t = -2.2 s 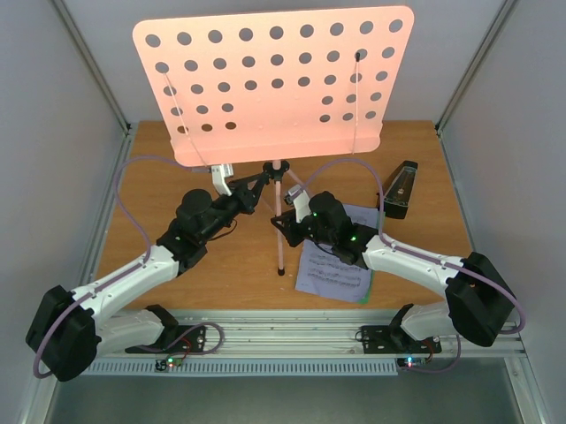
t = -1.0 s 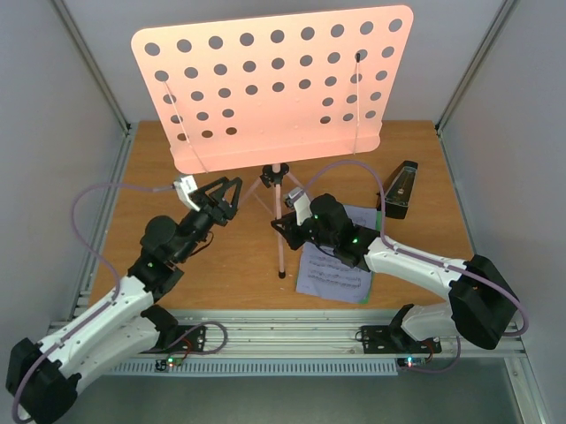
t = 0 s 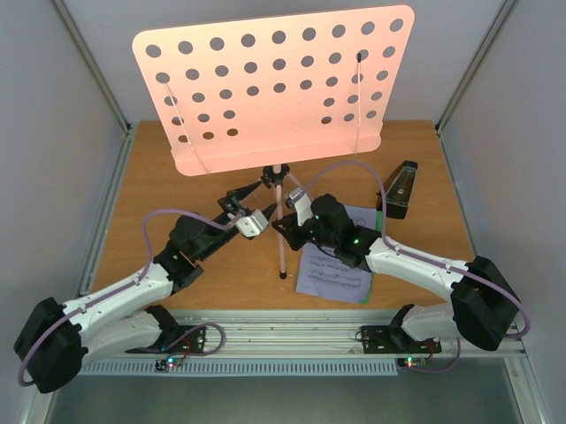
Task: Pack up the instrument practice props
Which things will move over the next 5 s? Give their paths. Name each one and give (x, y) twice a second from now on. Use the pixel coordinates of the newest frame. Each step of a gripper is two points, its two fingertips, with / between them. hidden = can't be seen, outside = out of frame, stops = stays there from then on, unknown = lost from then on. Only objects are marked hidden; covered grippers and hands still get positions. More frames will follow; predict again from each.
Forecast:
robot's left gripper: (261, 183)/(275, 204) (268, 178)/(278, 197) (270, 178)/(277, 193) (267, 177)/(272, 186) (268, 176)/(274, 184) (263, 180)/(273, 196) (266, 175)/(275, 191) (269, 177)/(273, 183) (269, 180)/(273, 182) (258, 176)/(273, 183) (245, 186)/(267, 198)
robot's right gripper: (273, 225)/(276, 222) (273, 225)/(276, 222) (274, 224)/(276, 221) (274, 224)/(276, 221) (275, 224)/(277, 221) (275, 224)/(277, 221) (275, 224)/(277, 221) (275, 224)/(277, 221) (275, 224)/(277, 221) (274, 228)/(281, 219) (290, 232)/(308, 210)

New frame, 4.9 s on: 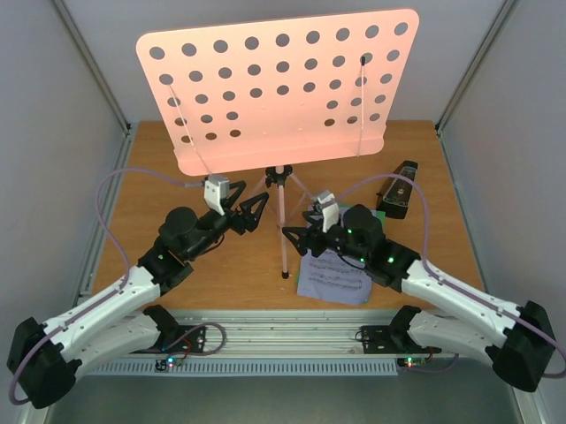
pink perforated music stand: (279, 112) (279, 112) (279, 112) (277, 113) (270, 113) (262, 114) (254, 115) (246, 123) (234, 131) (232, 134) (226, 133)
robot's left gripper: (245, 183)/(267, 194) (263, 211)/(277, 225) (271, 219)/(283, 230) (275, 213)/(286, 222) (278, 211)/(287, 218) (283, 211)/(285, 213) (274, 214)/(277, 216) (267, 218)/(270, 220) (262, 224)/(265, 226) (260, 229)/(263, 232) (258, 231)/(260, 234)
robot's right gripper: (284, 233)/(302, 210) (310, 204)/(325, 193) (297, 178)/(307, 166) (281, 174)/(289, 160) (275, 166)/(282, 153) (269, 166)/(274, 152) (267, 171)/(274, 154) (291, 196)/(309, 170) (350, 174)/(378, 160) (359, 164)/(379, 148) (338, 145)/(344, 133)

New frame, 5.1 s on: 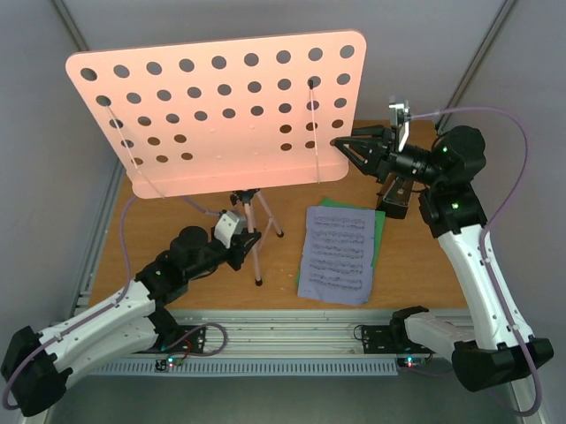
pink perforated music stand: (225, 132) (230, 131) (237, 125) (262, 123) (277, 147) (291, 174) (303, 193) (307, 193) (308, 195) (311, 198) (311, 199)
robot's left gripper: (257, 232)/(259, 234) (255, 235)/(258, 237) (255, 237)/(258, 239) (247, 244)/(250, 247) (241, 248)/(244, 250) (250, 248)/(254, 250) (257, 246)/(260, 248) (273, 222)/(284, 228) (269, 204)/(289, 216) (243, 203)/(271, 214) (187, 201)/(219, 199)
robot's right gripper: (337, 142)/(340, 132) (333, 143)/(334, 134) (335, 142)/(336, 140) (338, 146)/(338, 145) (337, 159)/(338, 159) (345, 177)/(346, 177) (351, 182)/(353, 183) (344, 188)/(357, 191) (347, 190)/(369, 193) (360, 198)/(389, 201) (367, 201)/(401, 196)

